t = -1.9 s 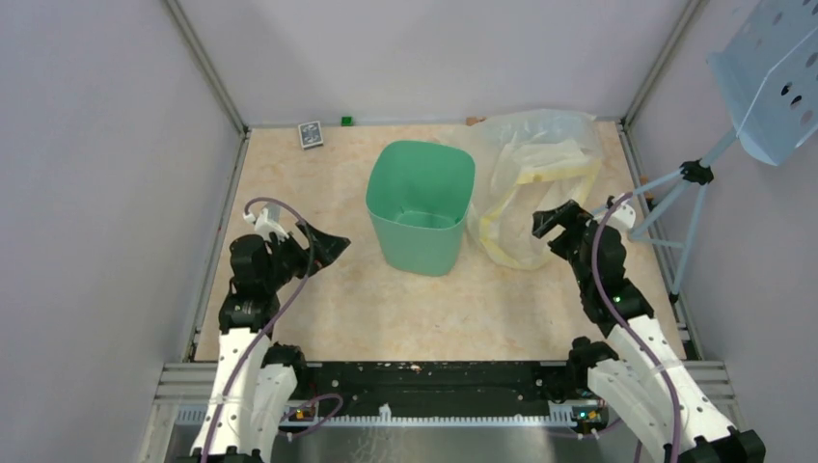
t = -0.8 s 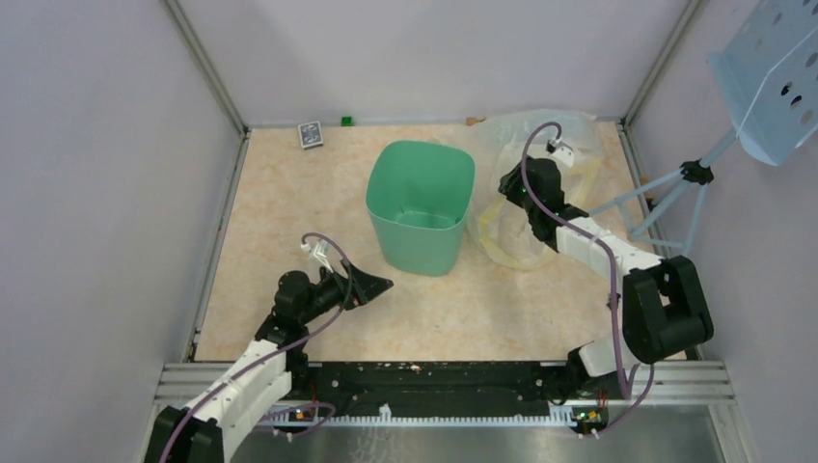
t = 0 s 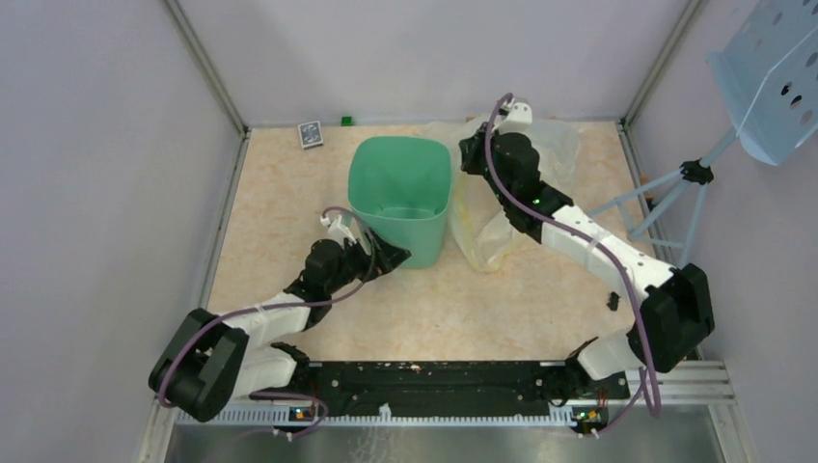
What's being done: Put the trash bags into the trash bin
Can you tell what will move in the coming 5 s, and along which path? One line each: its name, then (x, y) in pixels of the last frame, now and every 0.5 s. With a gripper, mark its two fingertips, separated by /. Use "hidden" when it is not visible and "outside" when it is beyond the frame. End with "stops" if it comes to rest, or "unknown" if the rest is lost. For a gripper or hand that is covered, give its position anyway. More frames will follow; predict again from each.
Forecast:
green trash bin: (400, 200) (404, 169) stops
clear trash bag with yellow rim: (505, 183) (488, 183) (491, 211) (488, 211) (495, 208) (506, 201) (510, 199) (509, 200) (509, 197) (513, 197) (515, 204)
blue trash bag: hidden (509, 184) (514, 197) hidden hidden (514, 200) (512, 196) (509, 191) (505, 188) (511, 188) (522, 196)
robot's left gripper: (390, 260)/(409, 252) (378, 217)/(405, 208) (406, 244)/(428, 256) (441, 220)/(472, 238) (468, 206)/(468, 206) (467, 195)/(467, 195) (471, 196)/(471, 196) (464, 200)/(464, 200) (460, 208)/(460, 208) (463, 219)/(463, 219) (465, 228)/(465, 228)
robot's right gripper: (461, 142)/(462, 142) (501, 126)/(501, 126) (500, 165)/(500, 165) (486, 171)/(486, 171) (485, 201)/(507, 197) (493, 233)/(494, 233) (479, 241)/(479, 241) (483, 190)/(494, 193) (500, 176)/(522, 189) (524, 179)/(525, 180) (512, 177)/(512, 177)

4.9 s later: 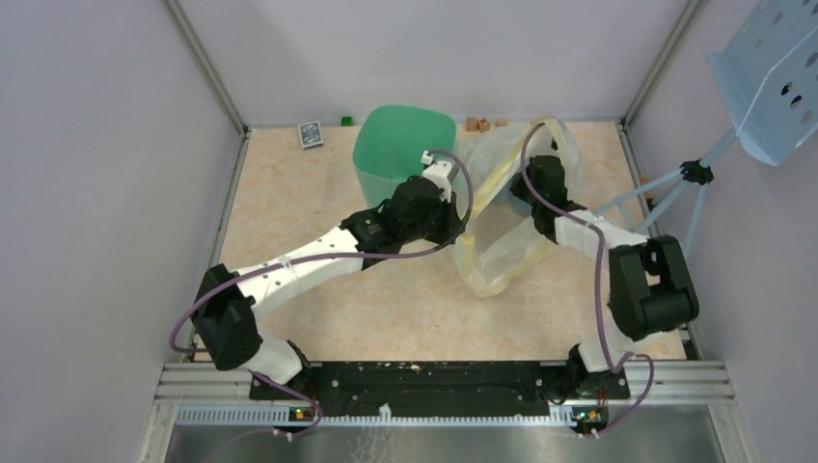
green trash bin: (404, 169) (404, 169) (404, 169) (404, 169) (418, 163) (428, 159) (412, 167) stops
clear trash bag with yellow rim: (514, 203) (522, 207) (522, 207) (521, 216) (521, 219) (527, 205) stops
blue trash bag: (521, 194) (529, 205) (527, 205) (514, 212) (548, 211) (568, 217) (491, 247) (465, 272) (464, 283) (484, 269) (481, 261)
robot's left gripper: (464, 228)/(464, 228) (473, 233)/(473, 233) (471, 239)/(471, 239) (463, 230)/(463, 230) (476, 225)/(476, 225) (510, 205)/(510, 205) (465, 196)/(491, 205) (411, 246)/(439, 264) (415, 297)/(439, 312) (414, 307)/(414, 307) (390, 293)/(390, 293)
robot's right gripper: (516, 177)/(516, 177) (523, 172)/(547, 190) (531, 187)/(532, 187) (496, 209)/(497, 209) (538, 181)/(538, 181) (584, 165)/(585, 165) (511, 219)/(511, 219) (489, 239)/(490, 239) (501, 266)/(501, 266) (529, 237)/(529, 237) (587, 218)/(588, 218)

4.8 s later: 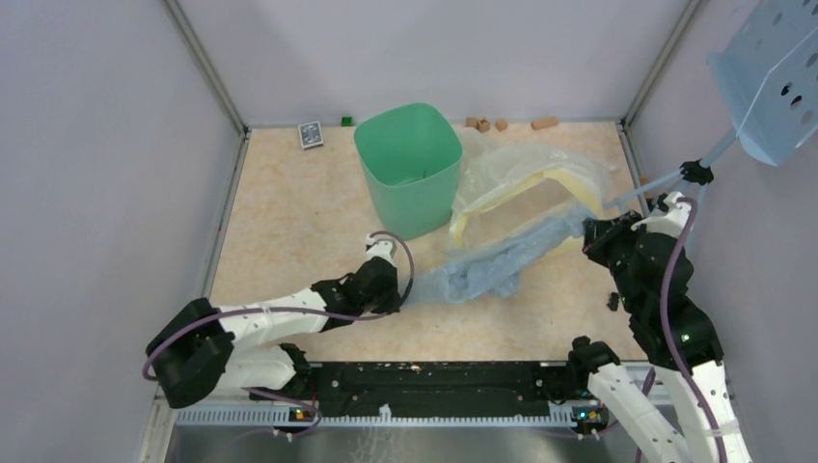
blue trash bag: (495, 263) (454, 256) (440, 270) (445, 299) (456, 318) (457, 319) (467, 315) (475, 295) (478, 276) (481, 260) (494, 252)
robot's left gripper: (399, 299)/(399, 299) (375, 275)/(375, 275) (340, 223)/(340, 223) (441, 280)/(441, 280) (459, 300)/(460, 301) (464, 301)/(465, 302) (466, 286)/(483, 297) (406, 283)/(428, 291) (416, 303)/(440, 325) (426, 268)/(452, 297) (443, 254)/(459, 267)
robot's right gripper: (589, 218)/(589, 219) (553, 208)/(553, 208) (488, 219)/(508, 221) (467, 261)/(484, 255) (467, 296)/(477, 283) (475, 298)/(483, 280) (480, 294)/(480, 294) (508, 267)/(509, 267) (510, 252)/(510, 252) (508, 237)/(508, 237) (517, 232)/(518, 232)

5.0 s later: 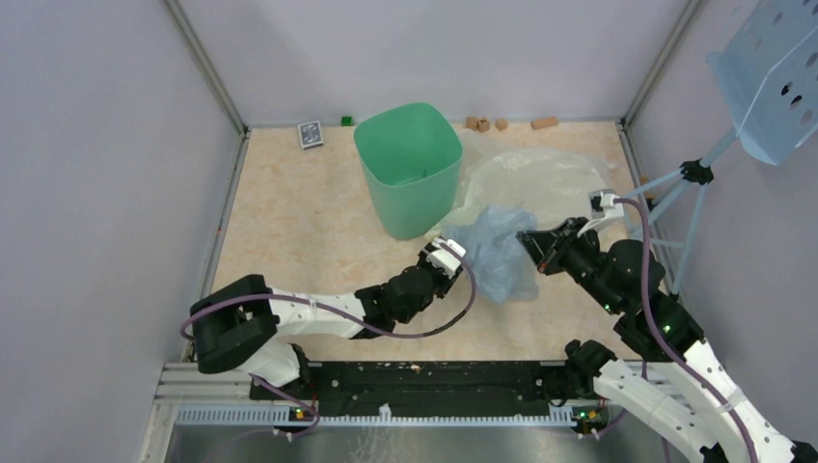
blue trash bag: (495, 252) (486, 246) (456, 244) (415, 251) (411, 262) (408, 263) (399, 269) (398, 271) (407, 260) (417, 245) (406, 257)
robot's left gripper: (446, 254)/(457, 263) (427, 242)/(427, 242) (364, 238)/(364, 238) (320, 227)/(320, 227) (347, 240)/(347, 240) (337, 240)/(337, 240) (339, 239)/(339, 239) (340, 239)/(340, 239) (347, 243)/(347, 243) (332, 254)/(332, 254) (327, 251)/(327, 251)
robot's right gripper: (518, 232)/(519, 232) (555, 227)/(555, 227) (550, 224)/(550, 224) (510, 241)/(513, 241) (486, 255)/(504, 247) (495, 233)/(522, 220) (463, 249)/(480, 230) (444, 244)/(456, 220) (463, 221)/(463, 221) (514, 218)/(514, 217) (516, 228)/(529, 226)

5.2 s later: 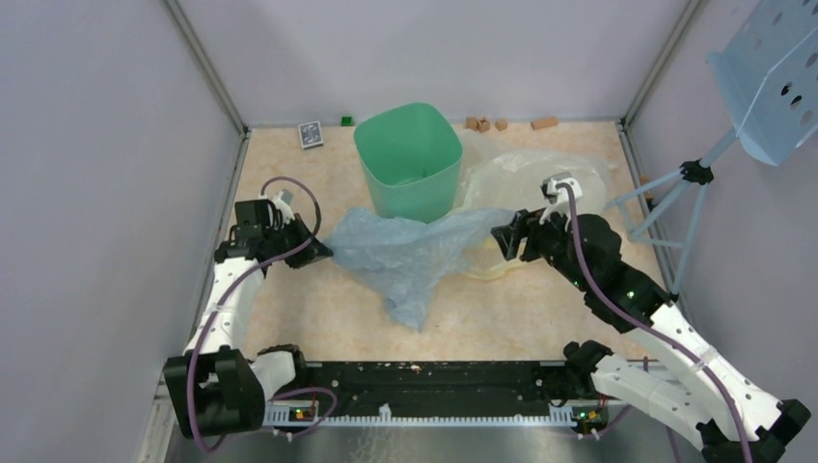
green trash bin: (409, 168) (409, 168) (409, 168) (406, 163) (396, 151) (390, 143) stops
blue trash bag: (405, 255) (398, 252) (396, 252) (401, 255) (409, 257) (443, 281) (442, 290) (450, 290) (455, 271) (457, 270) (451, 284)
robot's left gripper: (331, 252)/(331, 252) (325, 250)/(325, 250) (321, 227)/(321, 227) (324, 228)/(324, 228) (331, 229)/(331, 229) (368, 235)/(368, 235) (383, 237)/(383, 237) (390, 234)/(390, 234) (370, 238)/(395, 245) (378, 275)/(403, 274) (382, 312)/(382, 312)
robot's right gripper: (493, 229)/(516, 221) (488, 236)/(523, 226) (434, 230)/(456, 204) (395, 203)/(416, 186) (377, 183)/(399, 170) (396, 219)/(416, 201) (423, 220)/(443, 206) (418, 229)/(427, 222) (475, 200)/(475, 200) (478, 200)/(478, 200) (486, 214)/(487, 214)

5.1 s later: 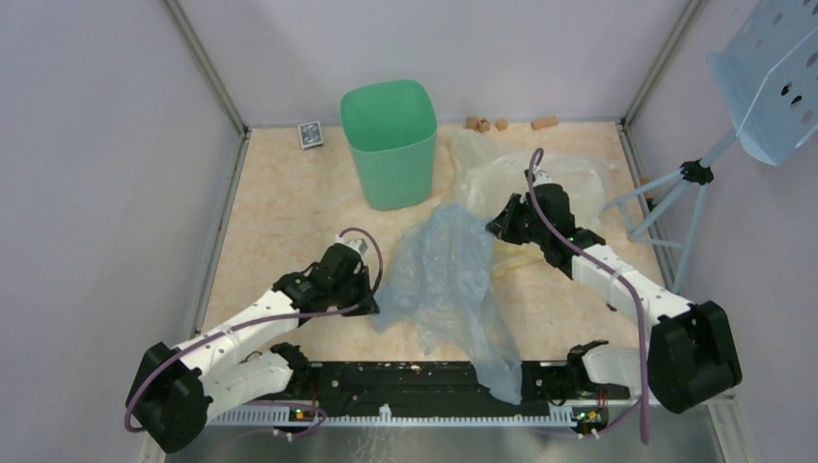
clear trash bag with yellow rim: (528, 201) (537, 179) (568, 146) (567, 152) (566, 155) stops
blue trash bag: (450, 288) (460, 248) (503, 203) (488, 221) (461, 252) (460, 257) (458, 261) (460, 265) (468, 234) (476, 238) (437, 205)
robot's left gripper: (378, 310)/(378, 310) (396, 300)/(396, 300) (439, 249)/(439, 249) (381, 262)/(381, 262) (369, 273)/(369, 273) (376, 292)/(376, 292) (378, 295)/(378, 295) (378, 295)/(378, 295) (373, 286)/(373, 286) (364, 273)/(364, 273) (330, 199)/(330, 199)
robot's right gripper: (488, 225)/(489, 226) (508, 203)/(509, 203) (554, 161)/(554, 162) (567, 175)/(568, 175) (542, 192)/(558, 202) (475, 202)/(495, 202) (458, 205)/(480, 205) (465, 212)/(465, 212) (505, 162)/(505, 162) (537, 163)/(537, 163) (527, 143)/(527, 143)

